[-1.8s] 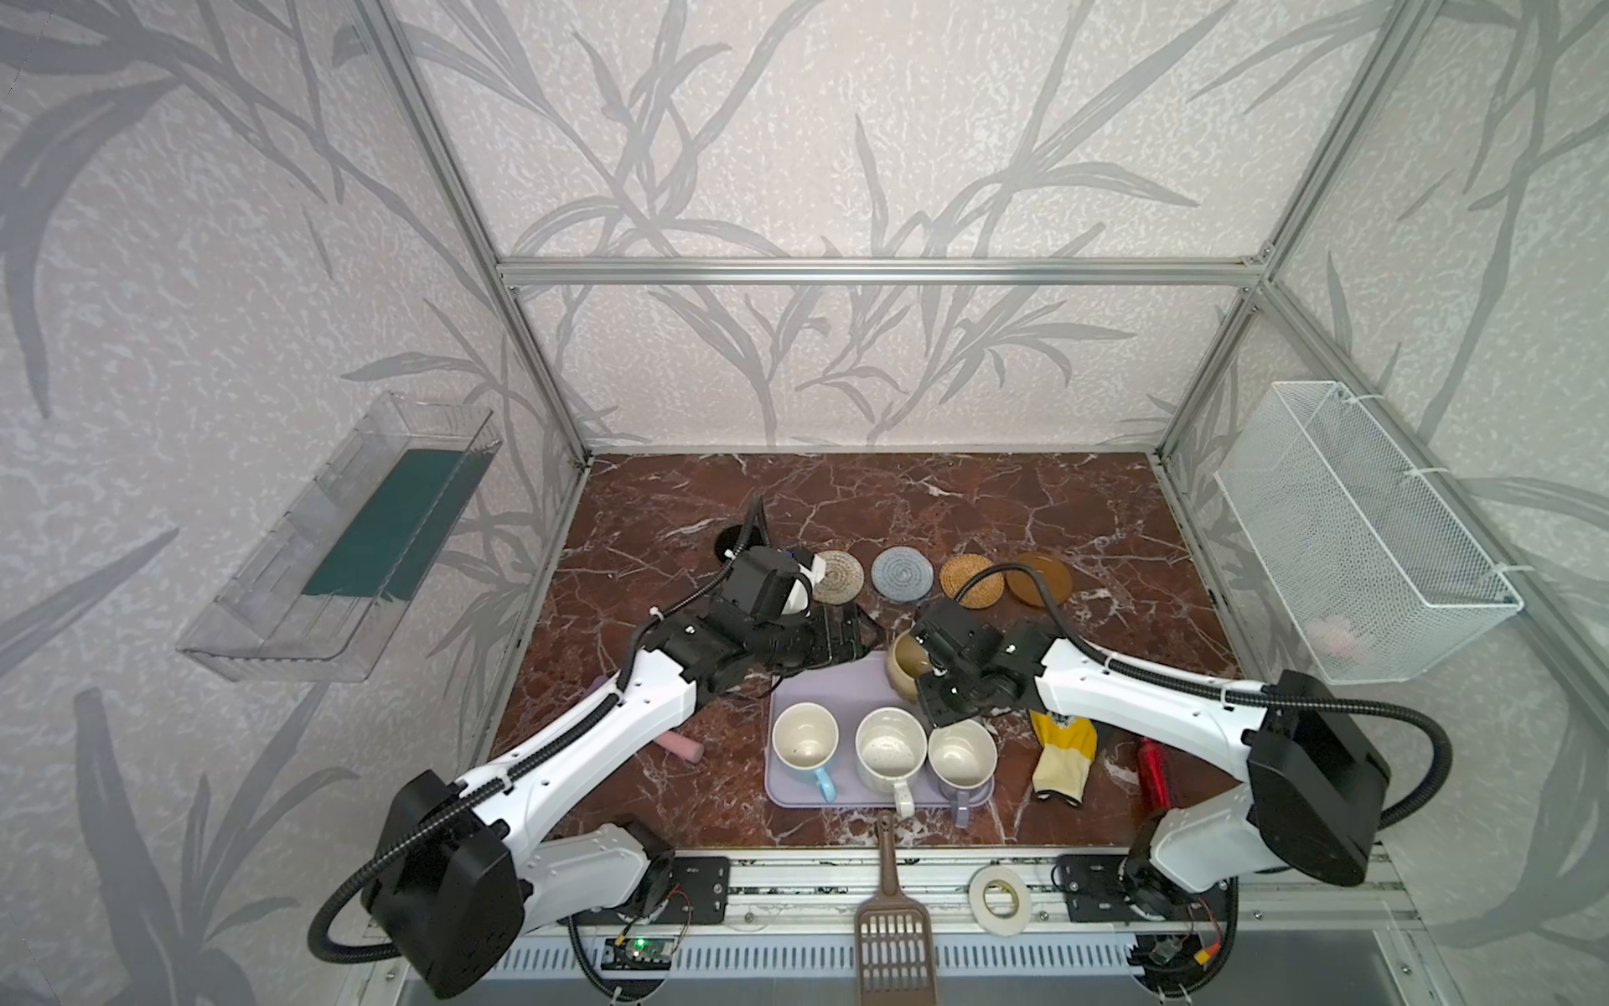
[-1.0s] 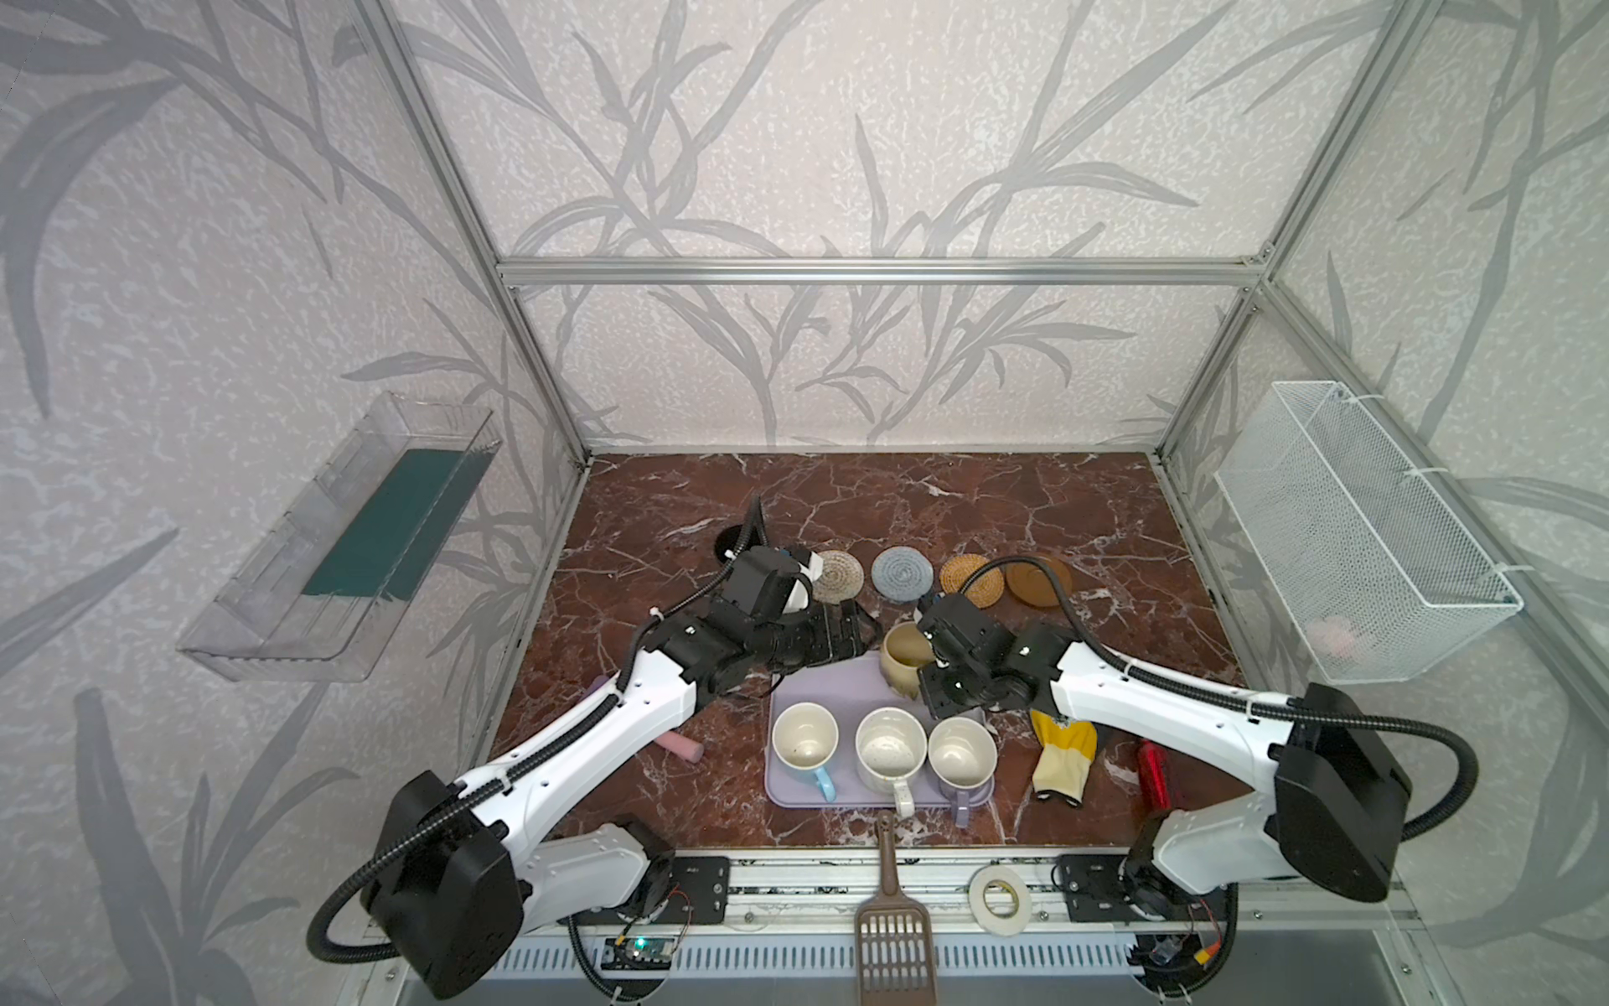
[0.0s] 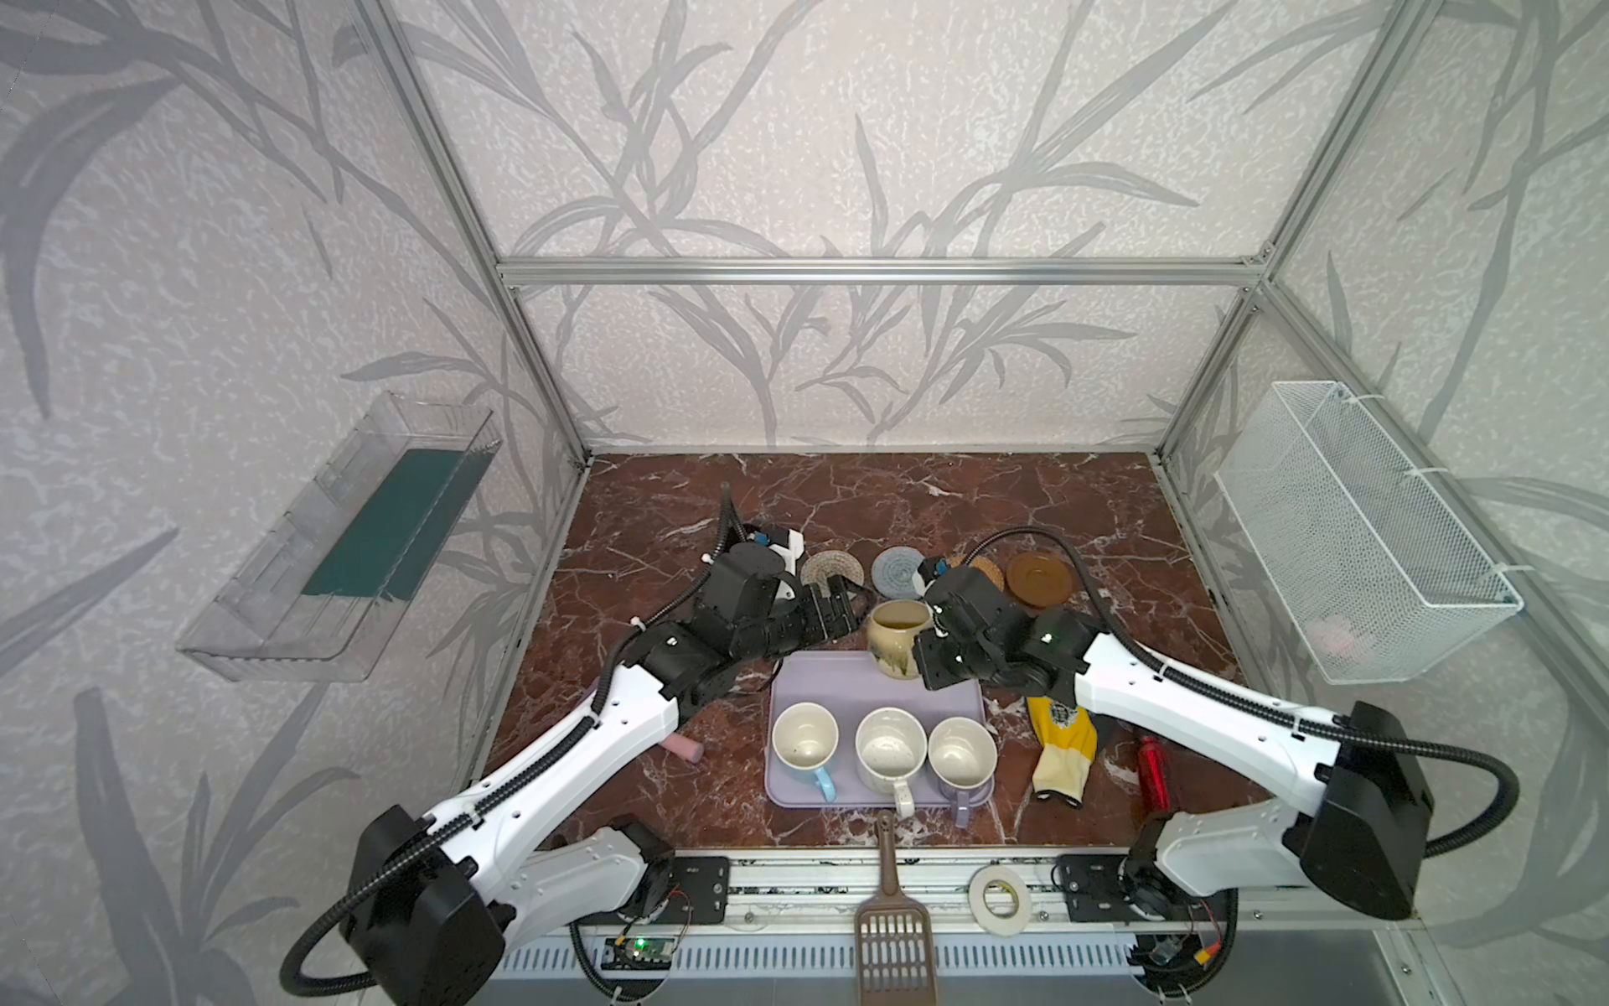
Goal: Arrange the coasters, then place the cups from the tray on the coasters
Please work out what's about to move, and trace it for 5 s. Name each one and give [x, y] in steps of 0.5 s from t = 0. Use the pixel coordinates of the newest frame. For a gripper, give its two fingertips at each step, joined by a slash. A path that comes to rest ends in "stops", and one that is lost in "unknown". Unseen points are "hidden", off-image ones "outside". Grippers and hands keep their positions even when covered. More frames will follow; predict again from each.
tan ceramic mug: [898, 639] [873, 610] [849, 581] [830, 558] stops
robot's left gripper: [824, 617]/[873, 598] [790, 598]/[836, 572] [767, 584]/[810, 553] [760, 574]/[800, 541] [758, 584]/[797, 551] [760, 586]/[798, 552] [758, 587]/[795, 554] [757, 590]/[793, 557] [750, 605]/[791, 572] [758, 671]/[822, 653] [772, 736]/[845, 732]
robot's right gripper: [914, 652]/[926, 649] [887, 622]/[898, 619] [848, 567]/[860, 565] [831, 546]/[843, 544] [822, 543]/[833, 542] [825, 547]/[836, 546] [829, 572]/[840, 571] [827, 583]/[840, 582] [819, 598]/[858, 592] [847, 590]/[910, 579] [899, 650]/[961, 633]

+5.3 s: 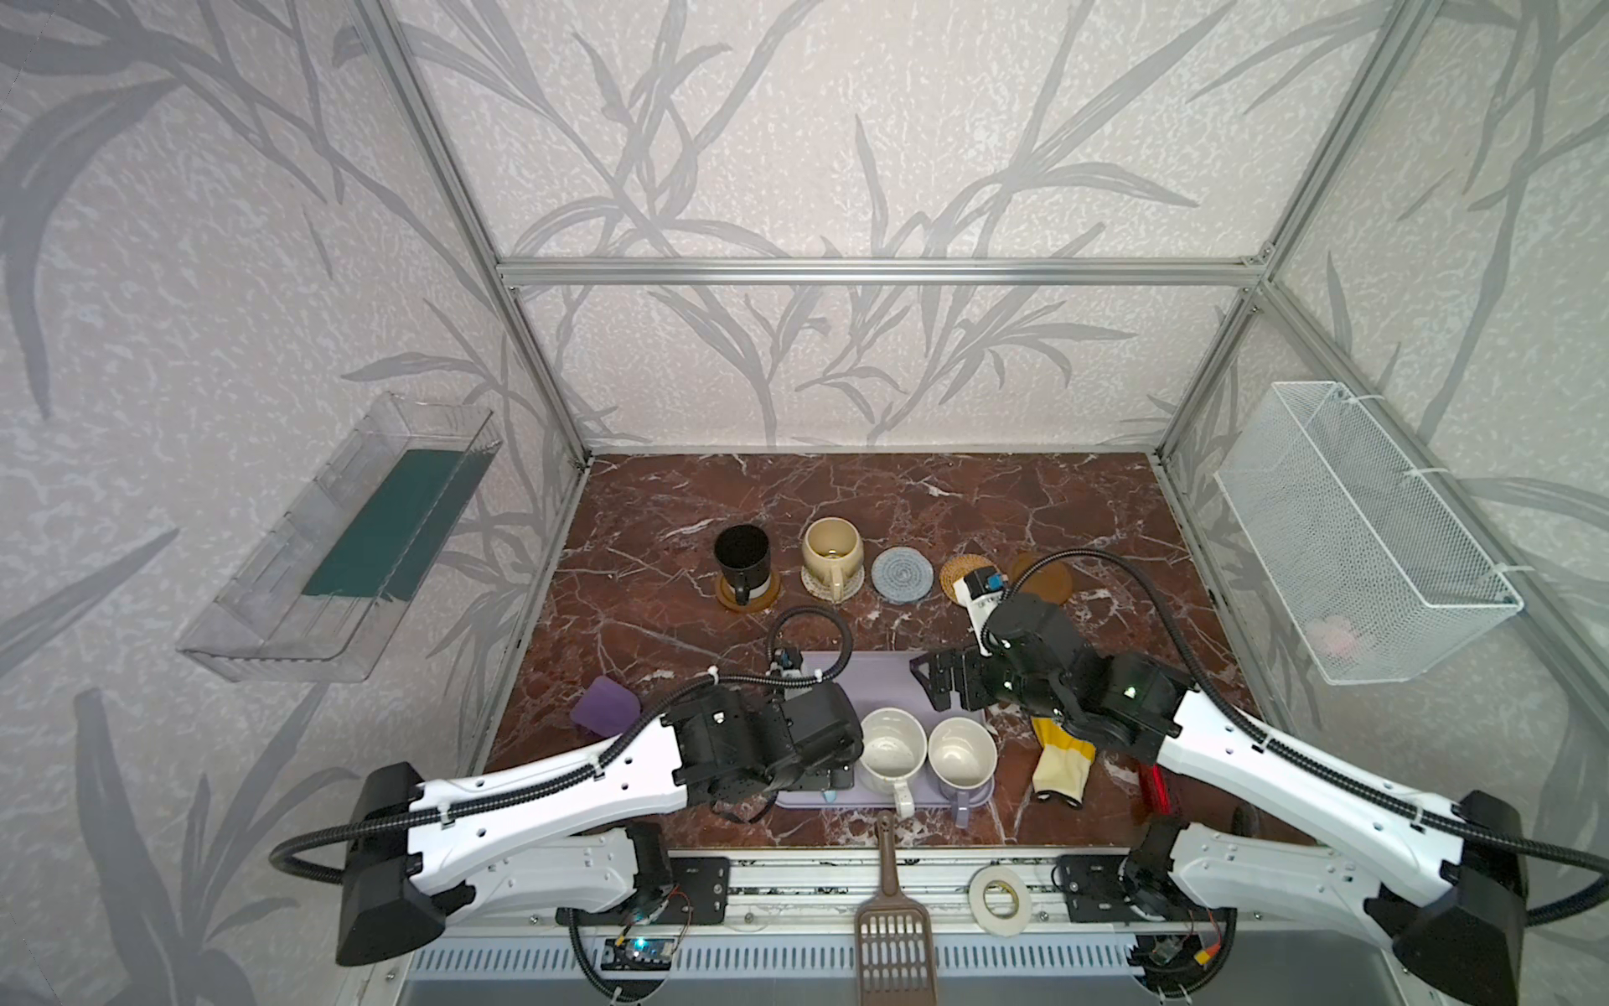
light blue mug: hidden hidden hidden [807, 732] [806, 721] [806, 684] [818, 631] [850, 586] [875, 563] hidden hidden
robot's left gripper: [770, 757]/[844, 755] [769, 781]/[835, 780] [789, 785]/[823, 785] [794, 784]/[811, 784] [792, 774]/[802, 774] [797, 729]/[807, 729] [806, 676]/[815, 676] [842, 629]/[851, 630] [869, 587]/[878, 588] [890, 561]/[899, 561] [894, 565]/[901, 565]
robot's right gripper: [912, 665]/[971, 649] [914, 675]/[973, 661] [911, 676]/[969, 662] [906, 685]/[961, 664] [900, 688]/[953, 666] [886, 685]/[934, 660] [879, 647]/[920, 628] [921, 570]/[959, 572] [949, 538]/[990, 557] [963, 563]/[1005, 585] [991, 573]/[1034, 600]

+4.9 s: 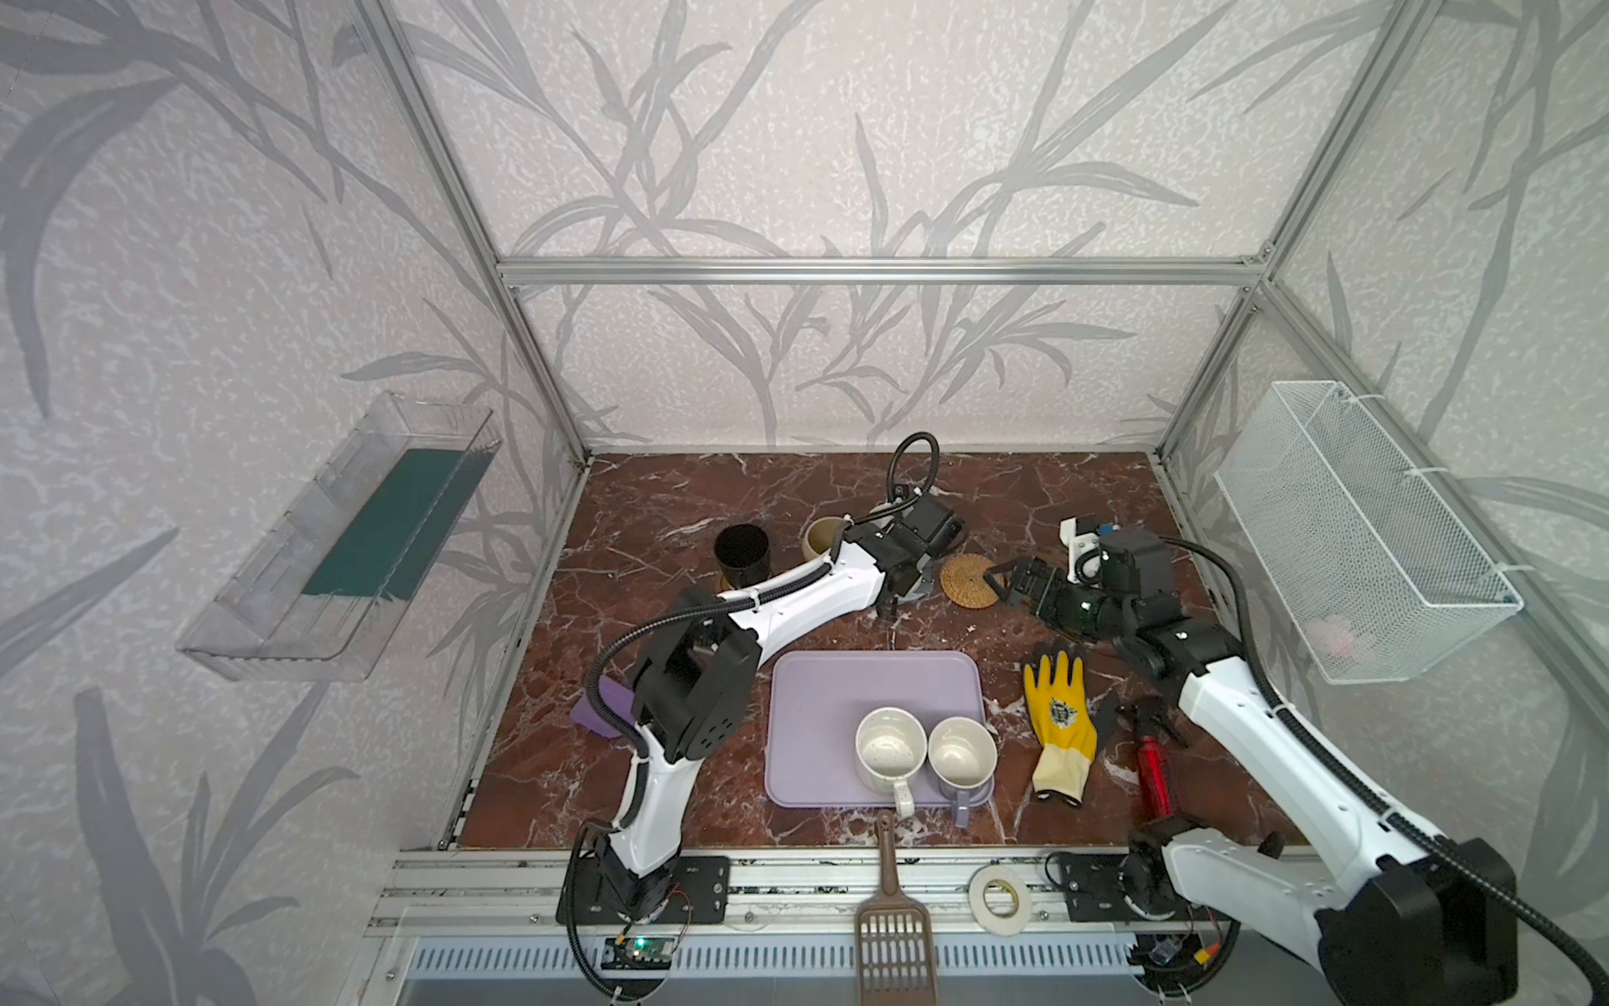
robot's left gripper: [893, 564]/[901, 565] [899, 564]/[907, 564] [905, 566]/[912, 567] [903, 570]/[911, 570] [884, 585]/[915, 586] [888, 554]/[953, 552] [879, 579]/[943, 572] [841, 626]/[901, 616] [822, 678]/[878, 662] [805, 703]/[861, 683] [803, 704]/[858, 685]
robot's right gripper: [985, 574]/[1029, 600] [996, 574]/[1038, 600] [997, 577]/[1036, 604] [999, 577]/[1037, 604] [998, 578]/[1035, 605] [993, 602]/[1035, 619] [952, 692]/[1000, 677] [945, 763]/[990, 723] [918, 806]/[957, 761] [893, 810]/[927, 776] [892, 811]/[919, 788]

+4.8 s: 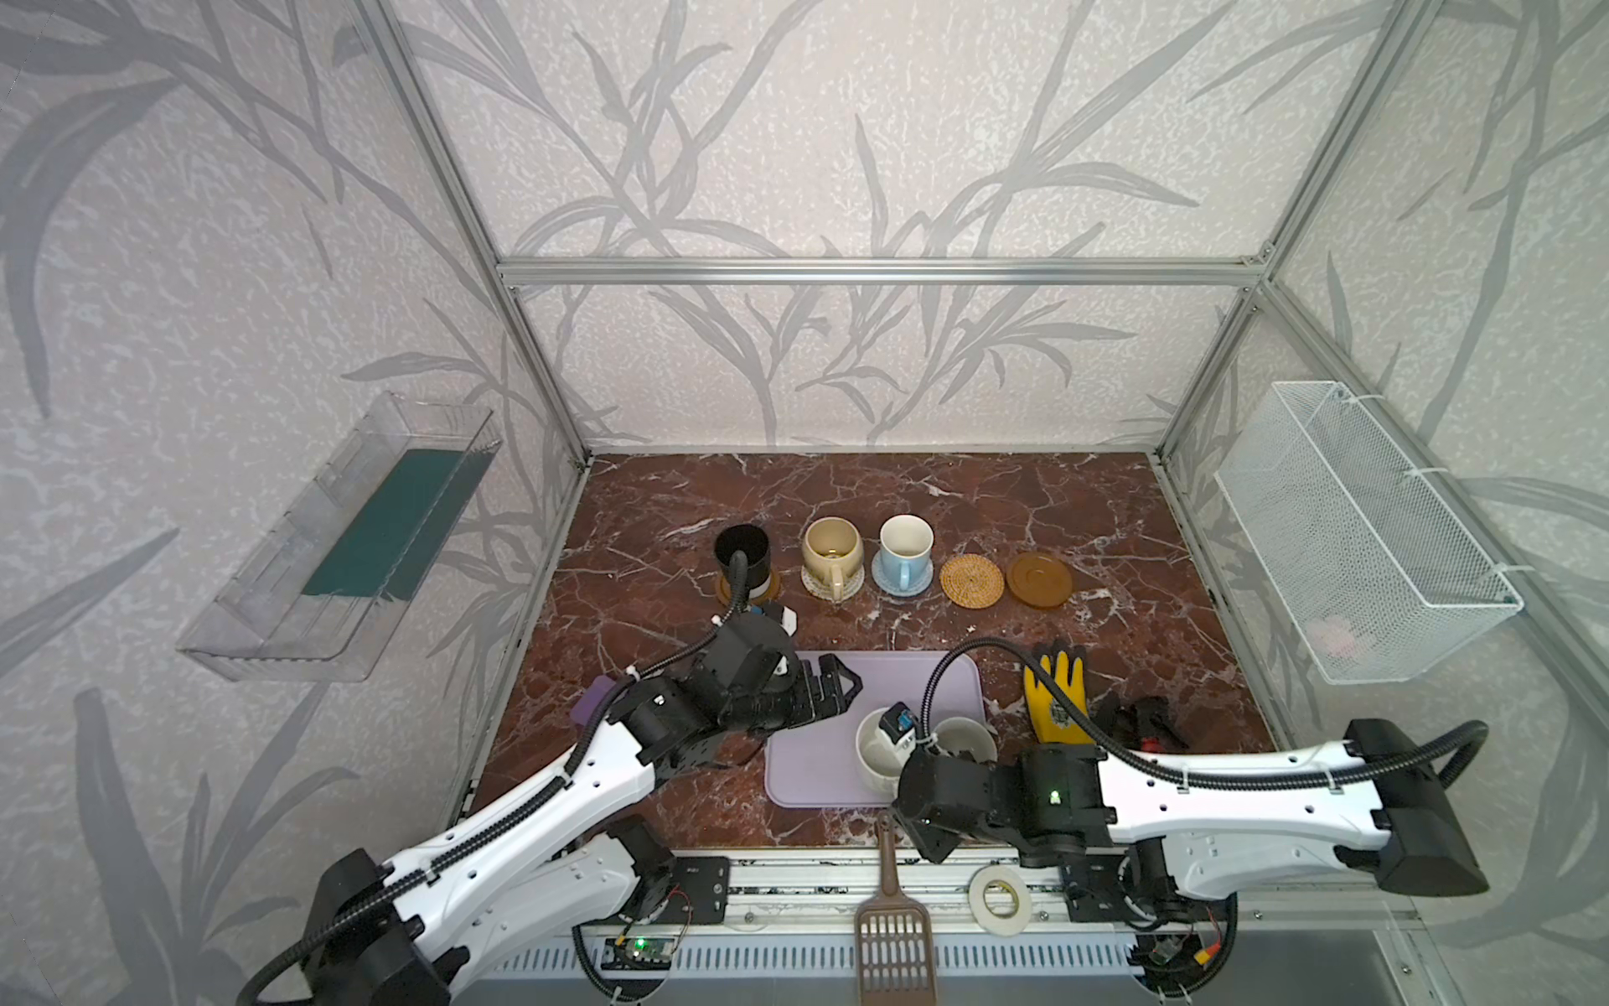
white mug: [890, 749] [890, 749] [888, 744] [879, 736] [872, 729] [867, 729] [857, 722] [852, 687] [893, 629] [970, 576] [981, 555]
robot's left gripper: [804, 704]/[860, 684] [797, 706]/[853, 686] [790, 711]/[846, 690] [776, 719]/[833, 697] [769, 724]/[824, 700] [768, 721]/[823, 698] [768, 709]/[823, 687] [774, 693]/[829, 671] [801, 654]/[851, 632] [857, 608]/[912, 587] [893, 560]/[945, 538]
robot's right gripper: [891, 814]/[920, 787] [894, 806]/[917, 788] [888, 798]/[908, 784] [883, 781]/[903, 768] [878, 778]/[895, 767] [880, 774]/[893, 766] [872, 769]/[884, 761] [868, 730]/[881, 724] [901, 668]/[913, 665] [975, 615]/[987, 615] [986, 583]/[999, 584]

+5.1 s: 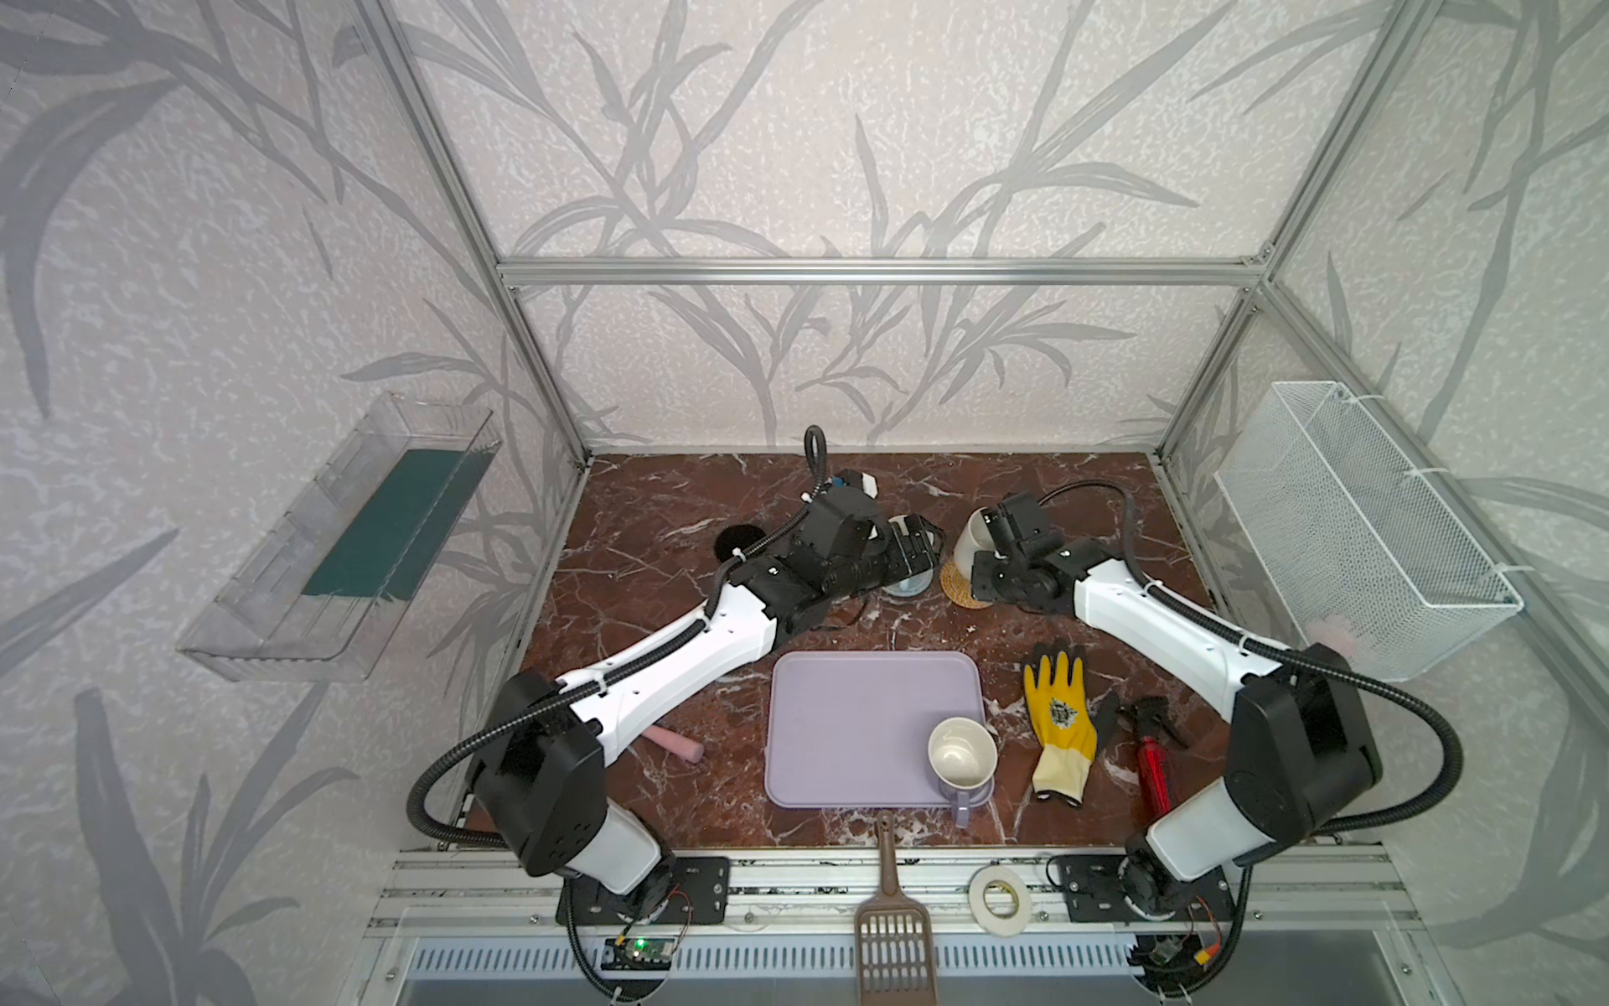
robot's left gripper: [894, 557]/[945, 536] [890, 554]/[941, 532] [884, 556]/[936, 535] [881, 555]/[932, 534] [875, 559]/[926, 538] [870, 564]/[922, 541] [885, 569]/[935, 548] [903, 605]/[949, 582] [866, 653]/[917, 634] [843, 689]/[895, 670] [839, 714]/[891, 693]
robot's right gripper: [985, 577]/[997, 579] [978, 577]/[990, 577] [978, 584]/[990, 584] [974, 590]/[986, 590] [961, 593]/[983, 595] [950, 589]/[1011, 592] [983, 599]/[1048, 599] [993, 682]/[1054, 672] [975, 769]/[1036, 747] [952, 802]/[1014, 775] [949, 804]/[993, 788]

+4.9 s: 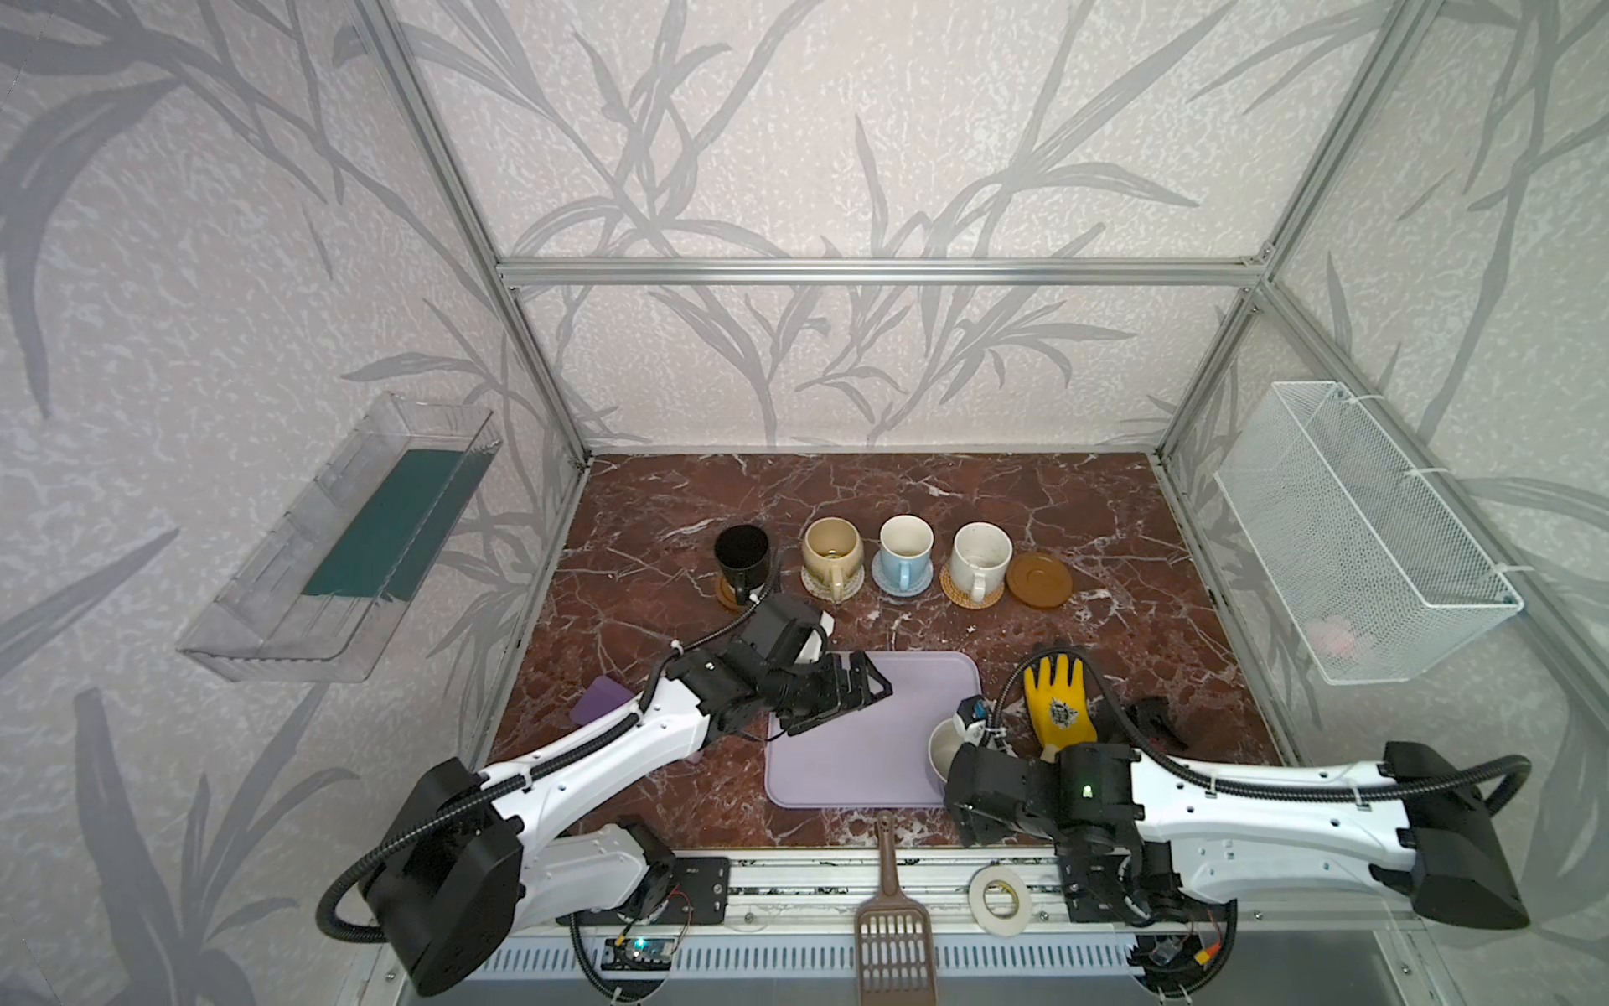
lavender mug: [960, 754] [963, 746] [972, 732] [985, 693] [1011, 623] [1041, 588] [1053, 567] [1054, 550] stops
robot's left gripper: [839, 713]/[891, 692] [844, 718]/[894, 694] [855, 706]/[904, 681] [876, 664]/[923, 640] [898, 609]/[945, 586] [925, 569]/[975, 547] [940, 561]/[993, 541] [960, 539]/[1013, 519] stops
robot's right gripper: [947, 805]/[997, 786] [965, 795]/[984, 789] [976, 784]/[987, 781] [989, 739]/[1001, 737] [1016, 665]/[1028, 664] [1042, 626]/[1053, 626] [1052, 598]/[1063, 600] [1050, 579]/[1061, 581] stops

